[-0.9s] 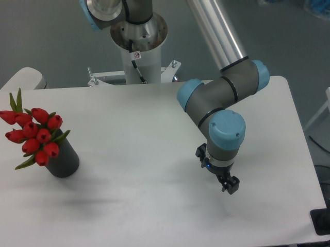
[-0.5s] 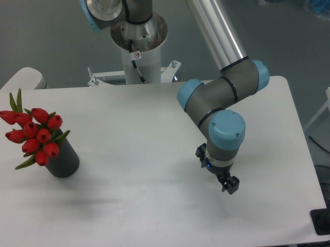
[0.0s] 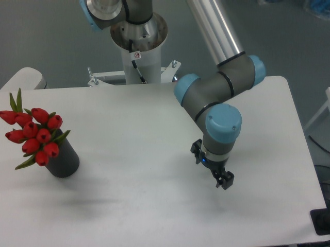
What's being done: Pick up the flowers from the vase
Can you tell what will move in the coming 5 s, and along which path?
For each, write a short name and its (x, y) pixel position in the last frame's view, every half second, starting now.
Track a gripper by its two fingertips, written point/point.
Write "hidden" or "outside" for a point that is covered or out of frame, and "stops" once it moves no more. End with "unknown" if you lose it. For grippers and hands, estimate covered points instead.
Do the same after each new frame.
red tulip bouquet: (36, 135) (36, 135) (36, 135) (36, 135) (36, 135) (36, 135) (36, 135) (34, 135) (29, 136) (26, 135) (26, 136)
gripper: (219, 186)/(200, 164) (191, 166)/(173, 144) (150, 154)/(133, 132) (108, 147)/(92, 123) (82, 134)/(68, 108) (69, 141)/(57, 114) (57, 144)/(47, 115) (49, 147)/(39, 118) (41, 149)/(31, 119) (33, 142)/(29, 134) (31, 143)/(26, 134)

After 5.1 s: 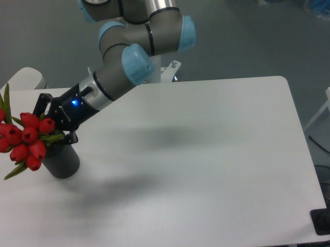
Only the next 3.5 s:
red tulip bouquet: (26, 136) (32, 134) (40, 130) (53, 123) (95, 157) (126, 179) (142, 184) (163, 182)
gripper: (33, 143)/(28, 135) (35, 140)/(29, 131) (37, 138)/(30, 128) (47, 133)/(39, 123) (92, 168)/(83, 160) (134, 182)/(129, 178) (146, 181)/(142, 179) (169, 179)/(167, 178)

